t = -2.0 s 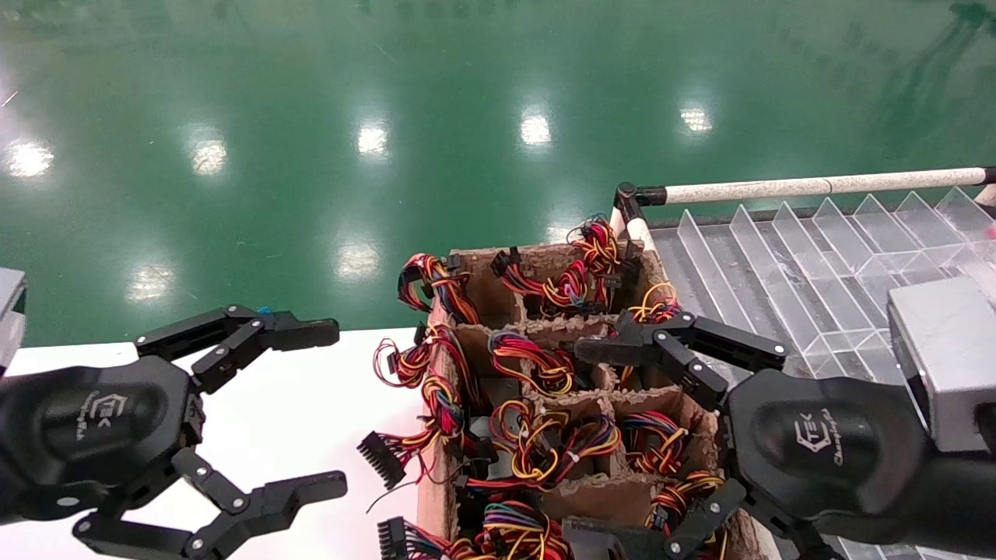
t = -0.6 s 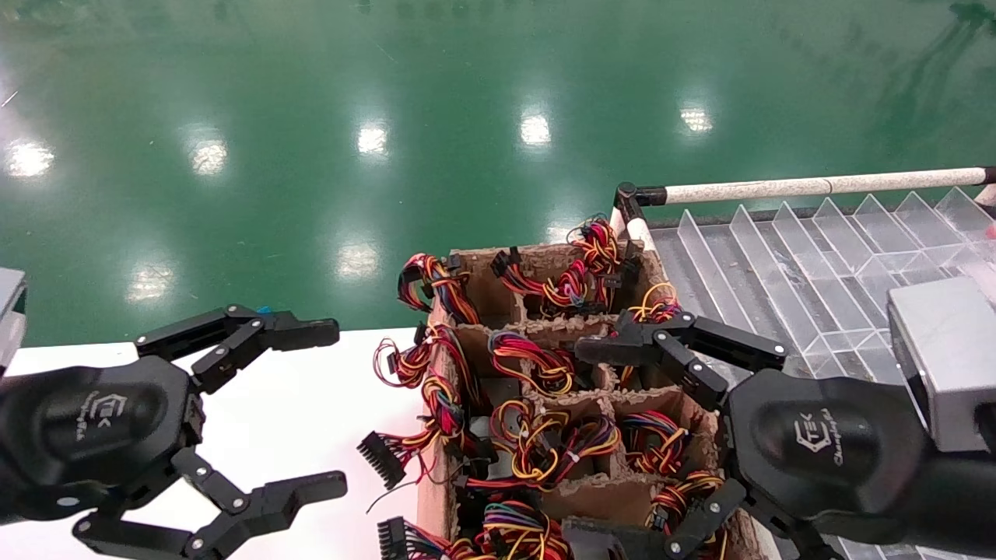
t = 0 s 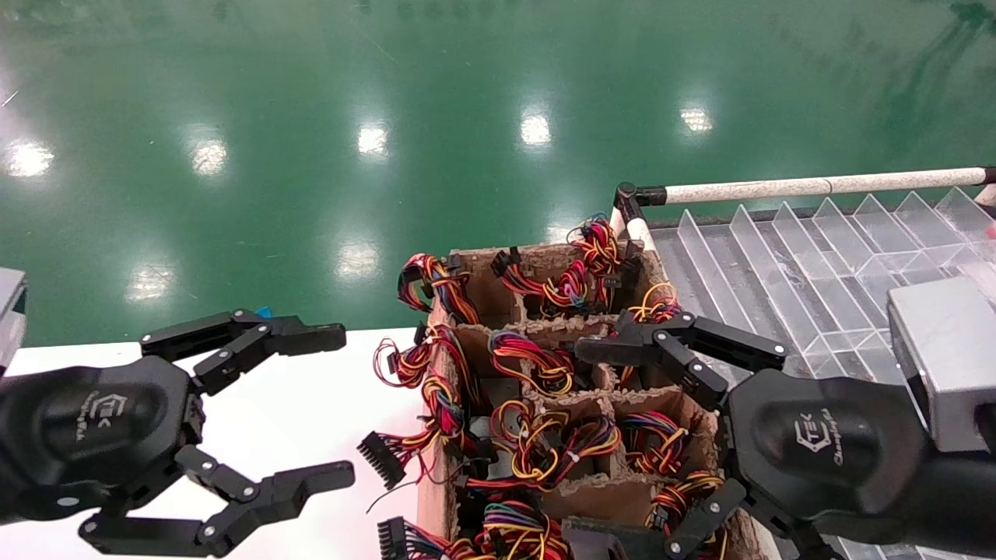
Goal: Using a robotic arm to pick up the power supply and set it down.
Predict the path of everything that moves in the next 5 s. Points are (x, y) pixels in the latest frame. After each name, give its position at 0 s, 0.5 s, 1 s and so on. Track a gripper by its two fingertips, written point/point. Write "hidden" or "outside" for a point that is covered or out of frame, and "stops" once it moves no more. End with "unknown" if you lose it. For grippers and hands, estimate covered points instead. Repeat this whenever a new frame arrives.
grey power supply with coloured cables: (479, 448) (479, 448) (479, 448) (479, 448) (479, 448) (479, 448) (478, 450) (481, 448) (482, 415) (477, 339) (527, 226)
robot's left gripper: (313, 447)/(313, 315) (328, 421)/(327, 332) (338, 389)/(337, 356) (339, 376)/(339, 368) stops
robot's right gripper: (578, 512)/(586, 371) (576, 500)/(586, 363) (511, 440)/(538, 335) (450, 454)/(477, 362) (458, 451)/(482, 372) (445, 446)/(460, 394) (446, 443)/(450, 425) (458, 413)/(460, 407) (465, 341)/(466, 336) (475, 193)/(478, 186) outside

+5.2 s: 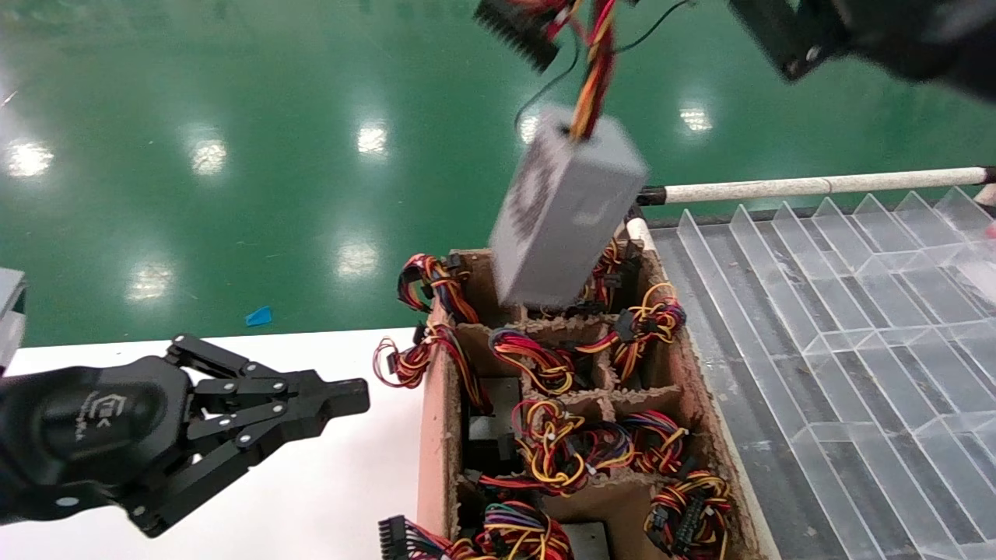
grey power supply with coloured cables: (563, 179) (710, 137) (721, 154) (729, 170) (712, 170) (675, 184) (682, 185) (688, 187) (694, 188) (683, 190) (673, 191)
robot's right gripper: outside outside outside (811, 19)/(815, 16) (750, 31)/(753, 28) (678, 49)/(681, 46) (677, 70)/(680, 67) (690, 85)/(693, 82) (708, 63)/(711, 60) (665, 70)/(668, 67) (660, 85)/(663, 82)

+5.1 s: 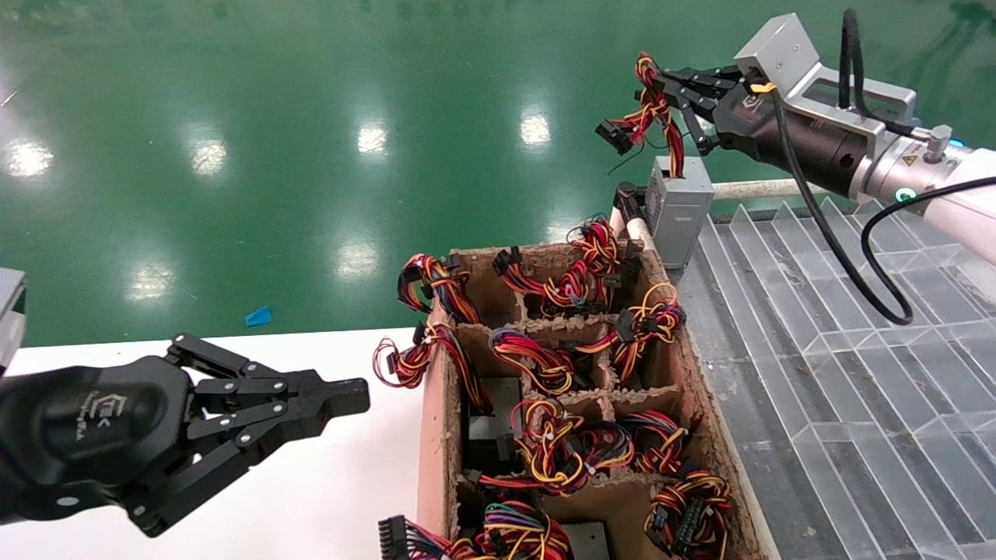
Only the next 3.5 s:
robot's left gripper: (339, 375)/(339, 369) (339, 375)/(339, 369) (339, 375)/(339, 369) (339, 376)/(339, 368) (338, 390)/(337, 355) (328, 421)/(326, 331) (313, 447)/(313, 315) (309, 452)/(309, 312)
robot's right gripper: (662, 84)/(664, 81) (670, 88)/(680, 76) (675, 99)/(705, 64) (663, 134)/(709, 77) (636, 208)/(677, 135) (596, 361)/(620, 259) (576, 543)/(581, 392) (577, 526)/(584, 381)

